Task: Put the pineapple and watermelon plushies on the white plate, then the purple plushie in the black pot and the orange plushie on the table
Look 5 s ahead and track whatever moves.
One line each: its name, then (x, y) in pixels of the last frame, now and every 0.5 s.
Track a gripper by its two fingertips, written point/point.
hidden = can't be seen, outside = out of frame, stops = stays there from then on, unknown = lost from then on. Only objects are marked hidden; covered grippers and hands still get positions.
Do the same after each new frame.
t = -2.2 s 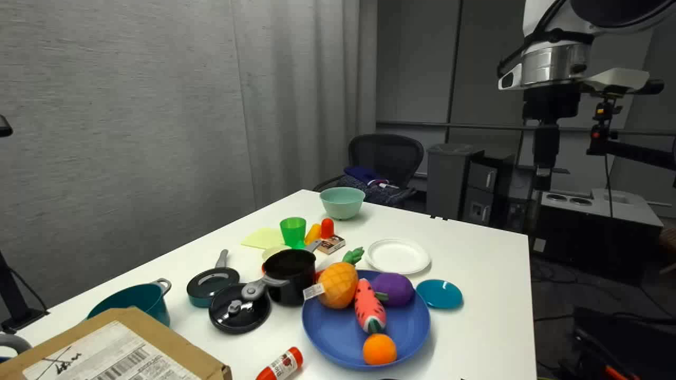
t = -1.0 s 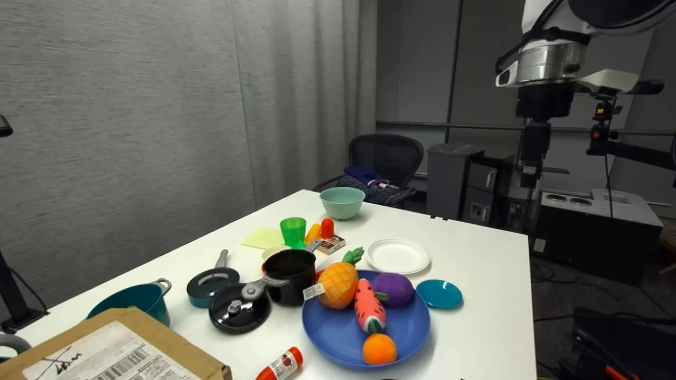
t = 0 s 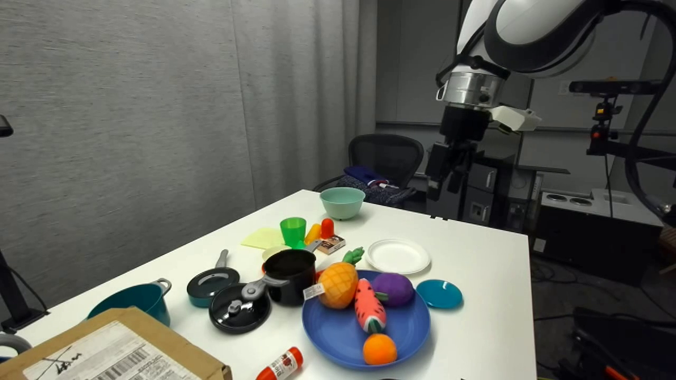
pineapple plushie: (339, 282) (339, 282) (339, 282) (338, 283) (337, 282) (361, 266) (404, 240) (412, 233) (403, 241) (407, 248) (413, 249)
gripper: (452, 192)/(434, 199) (432, 182)/(410, 188) (391, 223)/(365, 233) (359, 259)/(331, 272) (349, 278)/(328, 288) (347, 251)/(340, 254) (409, 227)/(403, 228) (416, 228)/(409, 229) (410, 243)/(394, 245) (411, 234)/(381, 239) (380, 254)/(350, 261)

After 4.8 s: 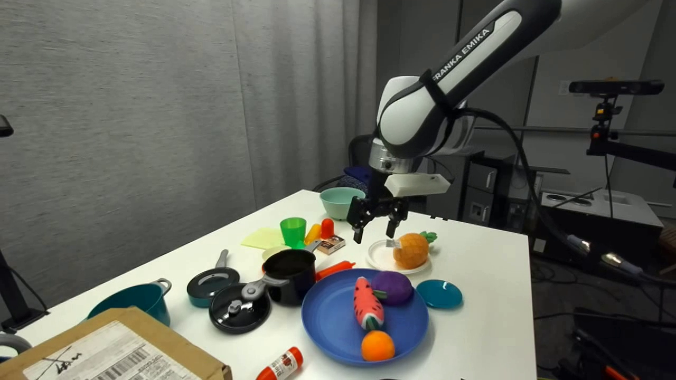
watermelon slice plushie: (368, 304) (368, 304) (370, 304) (373, 302) (378, 292) (372, 262) (366, 224) (397, 217) (407, 225) (396, 224) (398, 231)
purple plushie: (391, 288) (391, 288) (391, 288) (391, 288) (391, 285) (383, 271) (370, 271) (375, 271) stops
round orange plushie: (377, 346) (378, 346) (379, 345) (380, 344) (380, 343) (393, 331) stops
large blue plate: (364, 317) (364, 317) (364, 317) (364, 317) (366, 315) (373, 306) stops
gripper: (389, 236)/(360, 241) (378, 289)/(350, 302) (385, 298)/(363, 320) (384, 298)/(373, 320) (389, 293)/(387, 299) (375, 266)/(374, 267) (369, 223)/(368, 224) (405, 217)/(403, 217) (412, 229)/(411, 229) (399, 223)/(398, 223) (405, 228)/(404, 228)

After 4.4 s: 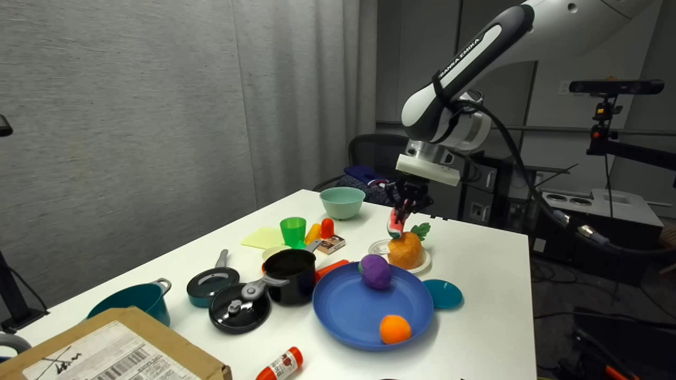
pineapple plushie: (407, 248) (410, 250) (412, 252) (415, 255) (419, 257) (424, 258) stops
watermelon slice plushie: (396, 223) (398, 229) (399, 236) (398, 243) (400, 246) (409, 247) (410, 247) (410, 247) (411, 247) (417, 246) (420, 244)
round orange plushie: (395, 329) (392, 332) (388, 335) (386, 337) (384, 338) (384, 338) (384, 338) (384, 338) (385, 337) (392, 329) (397, 321)
small white plate: (399, 257) (404, 259) (409, 262) (412, 263) (412, 264) (412, 264) (412, 264) (412, 264) (412, 264) (414, 261) (416, 260)
gripper: (400, 224)/(399, 224) (404, 224)/(402, 223) (404, 237)/(403, 236) (397, 251)/(396, 250) (397, 247)/(381, 243) (390, 236)/(358, 233) (401, 253)/(373, 261) (392, 255)/(372, 274) (396, 256)/(382, 282) (396, 259)/(385, 279) (381, 266)/(379, 270)

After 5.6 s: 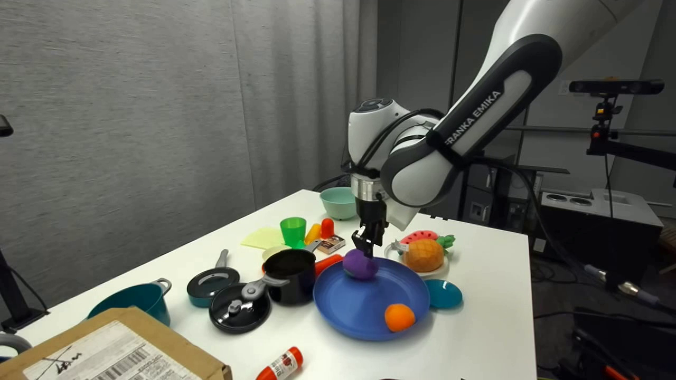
purple plushie: (360, 265) (360, 265) (359, 265) (348, 258) (333, 244) (311, 218) (291, 253) (295, 270) stops
gripper: (377, 245)/(369, 256) (383, 240)/(365, 262) (379, 247)/(360, 269) (362, 254)/(353, 264) (336, 242)/(333, 244) (318, 215)/(316, 217) (296, 249)/(291, 252) (321, 251)/(305, 267) (401, 246)/(394, 271) (430, 257)/(423, 283) (424, 265)/(411, 287)

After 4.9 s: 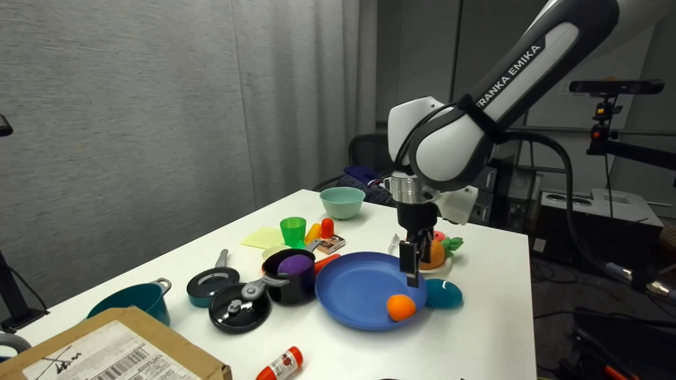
round orange plushie: (400, 307) (400, 307) (400, 307) (399, 310) (397, 312) (395, 309) (383, 310) (369, 312) (355, 316) (364, 334) (373, 368)
gripper: (426, 263)/(414, 285) (421, 271)/(407, 292) (421, 271)/(407, 293) (416, 277)/(400, 299) (415, 308)/(401, 326) (407, 313)/(404, 317) (404, 314)/(402, 318) (391, 302)/(391, 306) (370, 318)/(371, 322) (381, 326)/(384, 329) (390, 379)/outside

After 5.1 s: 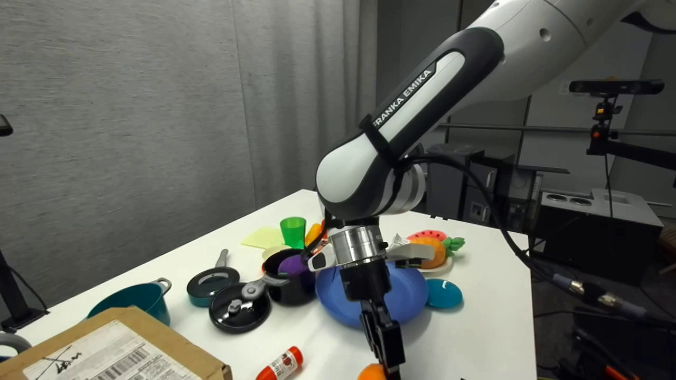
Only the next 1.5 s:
gripper: outside outside outside (382, 351)/(397, 374)

